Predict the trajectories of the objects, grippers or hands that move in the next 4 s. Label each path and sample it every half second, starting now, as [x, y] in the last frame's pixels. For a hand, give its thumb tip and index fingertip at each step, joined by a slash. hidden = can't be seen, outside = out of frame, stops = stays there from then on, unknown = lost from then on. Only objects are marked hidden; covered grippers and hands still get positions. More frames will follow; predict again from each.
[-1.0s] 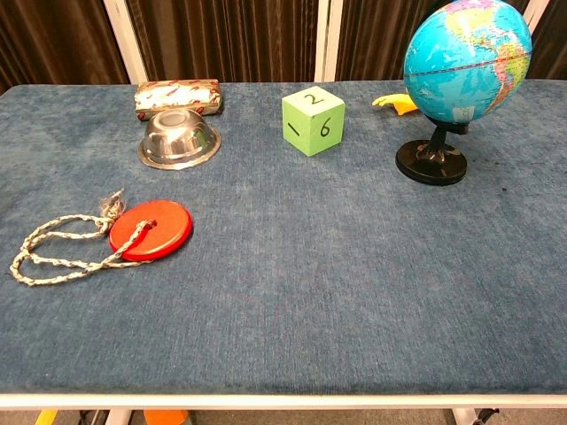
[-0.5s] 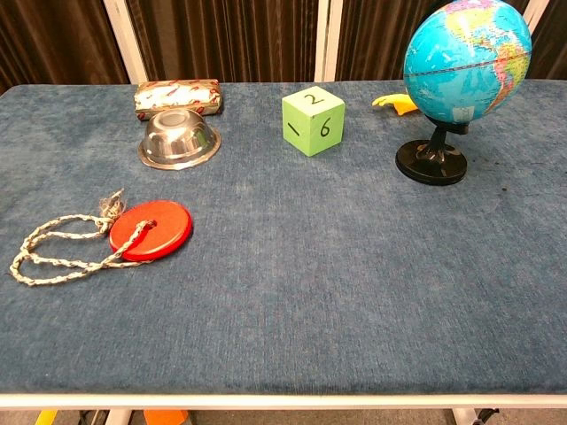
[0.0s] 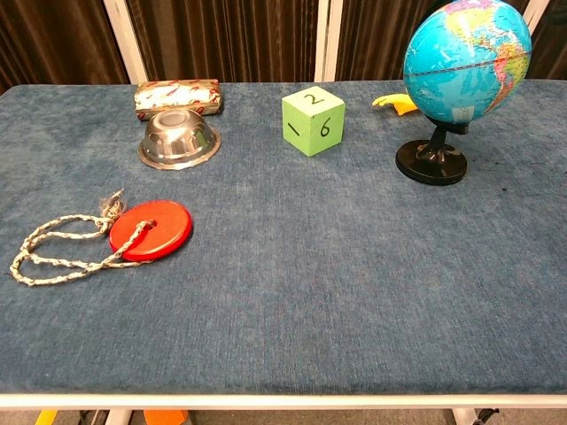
black five-fingered robot hand: outside [518, 136]/[479, 31] [528, 138]/[493, 36] outside [542, 131]/[518, 24] [524, 145]/[495, 42] outside [538, 148]/[510, 36] [555, 148]/[530, 42]

